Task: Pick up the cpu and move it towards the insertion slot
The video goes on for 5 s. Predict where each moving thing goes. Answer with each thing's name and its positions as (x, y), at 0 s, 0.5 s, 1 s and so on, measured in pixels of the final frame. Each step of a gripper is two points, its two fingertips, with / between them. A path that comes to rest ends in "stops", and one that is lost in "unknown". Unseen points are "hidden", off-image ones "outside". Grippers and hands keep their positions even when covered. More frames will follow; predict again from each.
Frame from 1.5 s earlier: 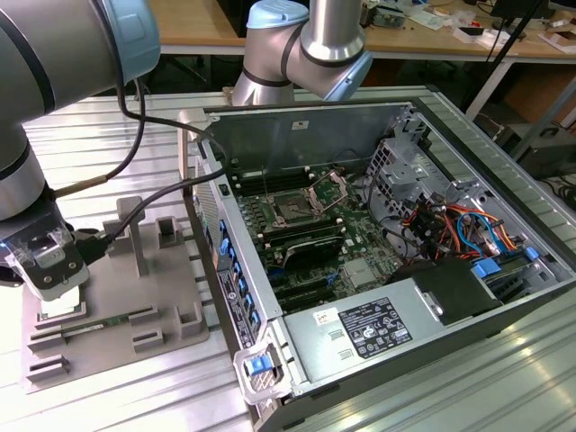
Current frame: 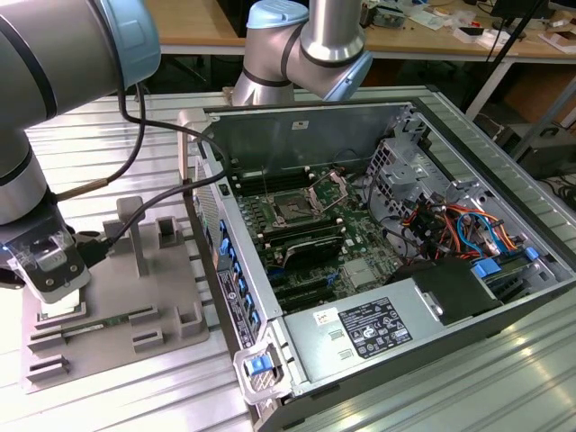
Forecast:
gripper: (60, 291)/(60, 292) (61, 292)/(60, 292) (61, 293)/(60, 293) (62, 294)/(61, 294) (62, 294)/(61, 295) (62, 295)/(61, 295) (62, 296)/(62, 296) (62, 296)/(62, 296) (62, 296)/(62, 296) (68, 295)/(56, 297) (77, 292)/(46, 299)

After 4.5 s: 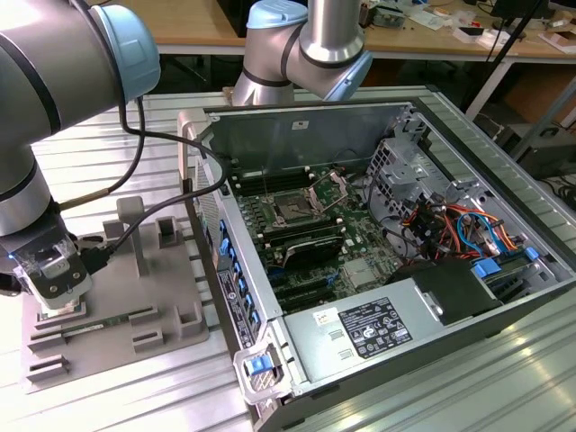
gripper: (68, 295)/(56, 297) (77, 292)/(46, 299) (86, 289)/(35, 301) (86, 289)/(35, 301) (86, 290)/(36, 301) (87, 291)/(37, 302) (87, 291)/(37, 303) (88, 292)/(38, 304) stops

